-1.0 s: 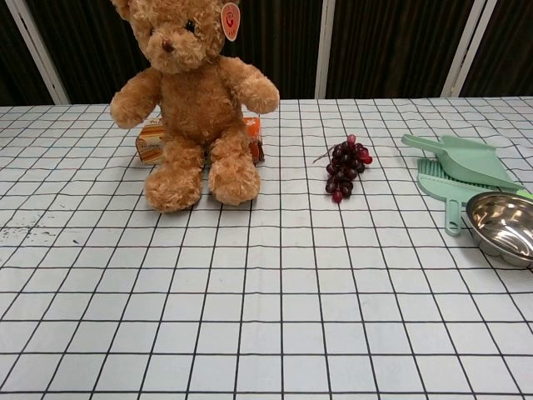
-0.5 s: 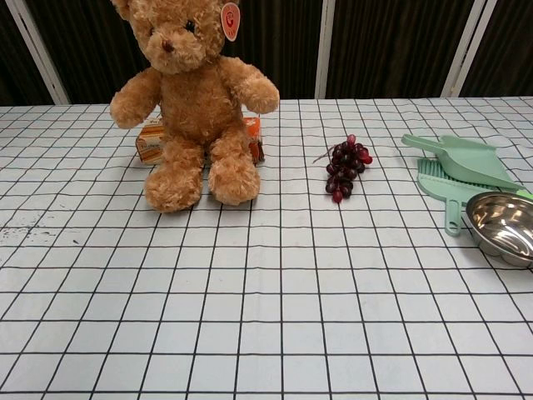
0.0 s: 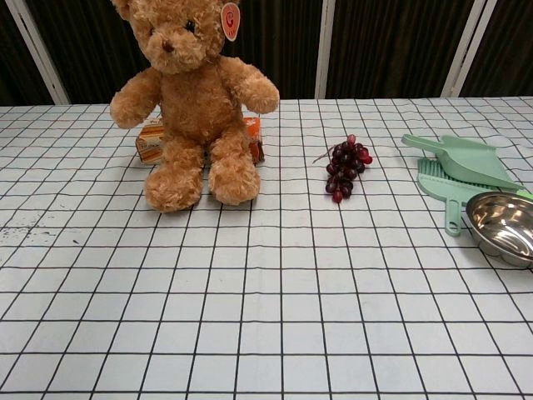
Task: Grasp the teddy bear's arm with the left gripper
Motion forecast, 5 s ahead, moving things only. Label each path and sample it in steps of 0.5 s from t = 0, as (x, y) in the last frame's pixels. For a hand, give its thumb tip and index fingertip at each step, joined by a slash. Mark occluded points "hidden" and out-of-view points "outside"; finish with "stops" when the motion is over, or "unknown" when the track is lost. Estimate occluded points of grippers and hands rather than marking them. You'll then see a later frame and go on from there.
robot hand with orange fingertips: outside (0, 78)/(3, 60) (51, 83)/(50, 67) (102, 90)/(100, 81) (132, 99)/(123, 90) (141, 104)/(130, 96) (133, 103)/(126, 96) (134, 104)/(127, 96) (141, 101)/(134, 94) (149, 101)/(141, 94) (151, 106)/(142, 99)

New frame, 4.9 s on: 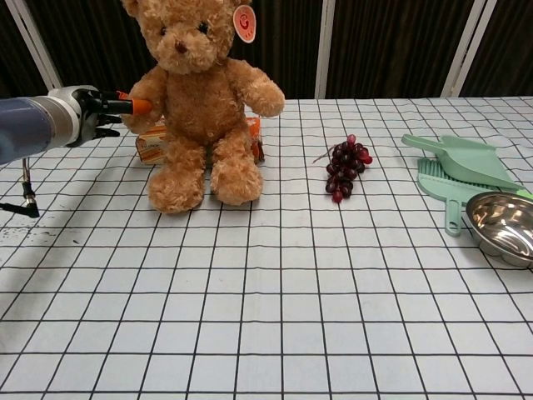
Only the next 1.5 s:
robot hand with orange fingertips: (152, 107)/(142, 99) (151, 105)/(141, 97) (150, 100)/(132, 86) outside

